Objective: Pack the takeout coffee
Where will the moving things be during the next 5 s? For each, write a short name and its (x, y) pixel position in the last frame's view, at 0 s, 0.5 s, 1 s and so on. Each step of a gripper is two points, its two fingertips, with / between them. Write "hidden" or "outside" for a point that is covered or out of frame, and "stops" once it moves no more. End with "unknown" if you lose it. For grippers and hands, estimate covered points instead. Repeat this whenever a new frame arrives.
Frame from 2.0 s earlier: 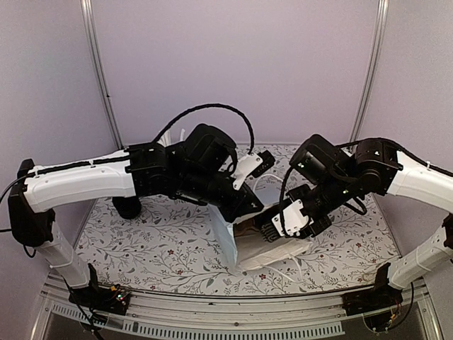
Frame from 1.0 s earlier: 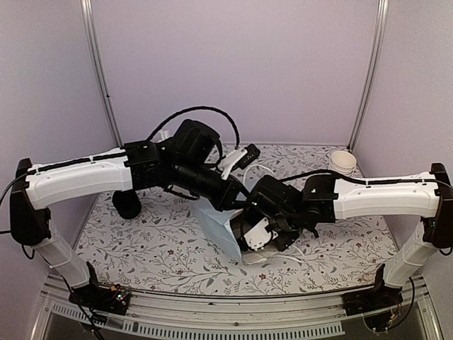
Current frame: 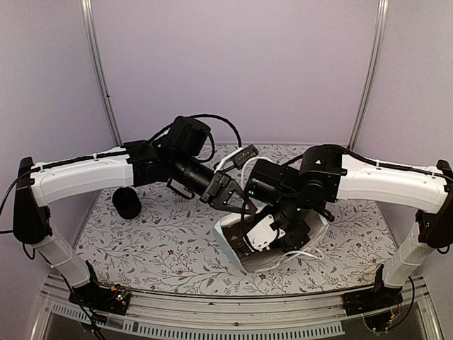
light blue paper bag: (269, 237) (263, 237) (261, 237) (260, 233) (261, 227) (251, 218) (250, 208) stops
black lidded coffee cup: (253, 230) (253, 234) (253, 235) (249, 232) (268, 225) (278, 185) (322, 167) (319, 199) (313, 220) stops
robot's left gripper: (255, 212)/(255, 212) (255, 217)/(255, 217) (253, 222)/(253, 222) (248, 213)/(248, 213) (244, 197)/(244, 197) (236, 188)/(236, 188) (224, 180)/(230, 183) (204, 141)/(217, 150) (202, 164)/(217, 172) (201, 167)/(217, 174) (205, 162)/(222, 164)
robot's right gripper: (283, 248)/(264, 221) (279, 246)/(264, 223) (267, 237)/(259, 224) (267, 232)/(261, 221) (275, 232)/(268, 220) (285, 177)/(281, 162) (323, 158)/(324, 149) (320, 197)/(320, 192) (315, 206)/(316, 204) (316, 182)/(318, 170) (294, 169)/(287, 141)

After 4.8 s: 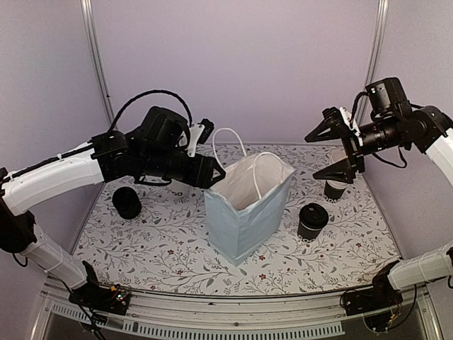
light blue paper bag: (248, 208) (248, 208) (239, 180) (240, 175) (249, 198) (253, 212) stops
black lidded coffee cup: (312, 221) (312, 221) (312, 221) (312, 221) (312, 221) (312, 221) (312, 221) (311, 221) (311, 220) (313, 196) (307, 140)
robot's left gripper: (207, 170)/(223, 174) (214, 147)/(221, 147) (220, 104)/(220, 104) (219, 87)/(219, 87) (212, 110)/(229, 113) (196, 123)/(213, 127) (199, 156)/(214, 161) (198, 157)/(213, 163) (199, 158)/(214, 164) (213, 155)/(228, 162) (225, 160)/(237, 167)
robot's right gripper: (313, 175)/(305, 140) (270, 168)/(268, 163) (263, 138)/(263, 138) (259, 116)/(259, 116) (258, 151)/(251, 128) (288, 171)/(281, 140) (321, 213)/(323, 187) (315, 223)/(318, 200) (312, 223)/(315, 203) (314, 201)/(316, 183) (318, 140)/(322, 116)

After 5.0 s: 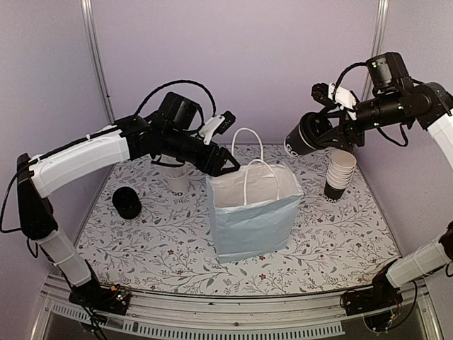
light blue paper bag: (253, 212) (253, 212) (256, 218) (255, 222) (259, 237) (258, 237) (258, 235) (262, 239) (264, 244) (265, 248) (265, 242)
black lidded coffee cup: (306, 135) (276, 170) (269, 200) (280, 214) (285, 218) (279, 218) (275, 223) (273, 228) (274, 230) (275, 233) (271, 225)
brown cardboard cup carrier: hidden hidden (249, 234) (249, 234) (259, 234) (256, 233) (253, 235) (253, 236) (255, 238) (257, 240) (256, 236)
robot's left gripper: (226, 160)/(238, 167) (213, 151)/(225, 159) (214, 159)/(222, 161) (244, 183)/(250, 185) (249, 205)/(255, 207) (251, 204)/(256, 205) (251, 208)/(256, 209) (252, 211)/(256, 212) (252, 212)/(256, 212) stops
robot's right gripper: (316, 141)/(319, 117) (288, 177)/(282, 149) (277, 210)/(266, 181) (296, 221)/(283, 191) (304, 234)/(291, 206) (292, 233)/(278, 207) (284, 239)/(270, 215) (282, 243)/(268, 220) (284, 246)/(271, 223) (282, 246)/(270, 223) (280, 243)/(269, 219)

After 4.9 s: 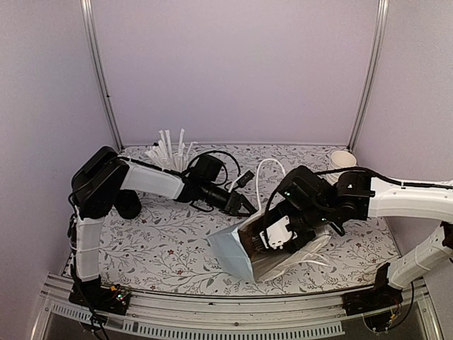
light blue paper bag: (265, 244) (259, 225) (255, 216) (254, 215) (256, 214) (262, 210) (271, 203) (276, 197) (275, 194) (274, 191) (272, 189)
black lidded coffee cup: (271, 225) (268, 222) (265, 219) (263, 217) (266, 215) (273, 210) (277, 209) (279, 209) hidden hidden hidden
brown cardboard cup carrier: (257, 237) (252, 235) hidden hidden hidden hidden hidden (268, 210) hidden hidden hidden
robot's left gripper: (253, 215)/(257, 215) (252, 215)/(255, 214) (251, 212)/(254, 211) (249, 210)/(252, 209) (240, 189)/(244, 189) (232, 169)/(237, 170) (221, 153)/(227, 155) (223, 153)/(230, 158) (247, 147)/(253, 152) (250, 150)/(256, 155) (249, 144)/(257, 150)
robot's right gripper: (280, 243)/(269, 220) (274, 231)/(266, 209) (267, 232)/(259, 212) (265, 232)/(259, 212) (266, 231)/(260, 211) (269, 229)/(261, 200) (264, 214)/(256, 183) (263, 209)/(255, 177) (267, 196)/(260, 162) (273, 182)/(267, 145) (279, 161)/(277, 122)

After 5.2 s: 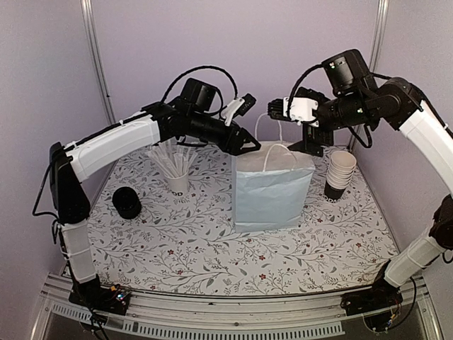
white wrapped straw: (166, 168) (166, 168) (166, 168) (166, 168) (166, 168) (166, 168) (166, 168) (162, 163) (149, 135) (181, 131) (240, 147)
robot's left gripper: (251, 141)/(259, 148) (250, 148)/(254, 151) (248, 147)/(248, 147) (198, 145)/(200, 146) (158, 151)/(159, 151) (147, 154)/(153, 152) (155, 159)/(158, 158) (147, 148)/(147, 148) (103, 120)/(103, 120) (149, 110)/(149, 110) (213, 132)/(213, 132)
robot's right gripper: (289, 148)/(290, 109) (347, 137)/(360, 107) (349, 171)/(363, 146) (332, 204)/(346, 185) (332, 196)/(347, 178) stops

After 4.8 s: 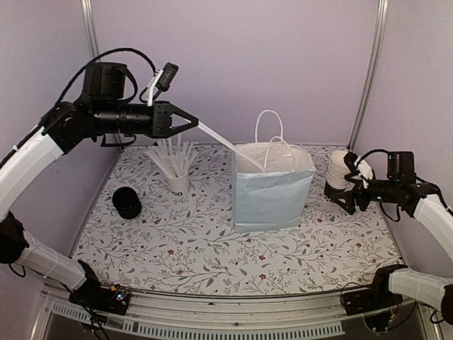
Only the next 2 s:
white wrapped straw: (229, 145) (261, 151) (267, 174) stops
robot's left gripper: (197, 122)/(197, 122) (228, 134)/(232, 135) (226, 126)/(238, 130) (214, 167)/(227, 176) (160, 147)/(180, 155)
robot's right gripper: (332, 197)/(346, 178) (333, 197)/(347, 177) (334, 195)/(349, 176) (338, 187)/(357, 171) (350, 144)/(372, 131)

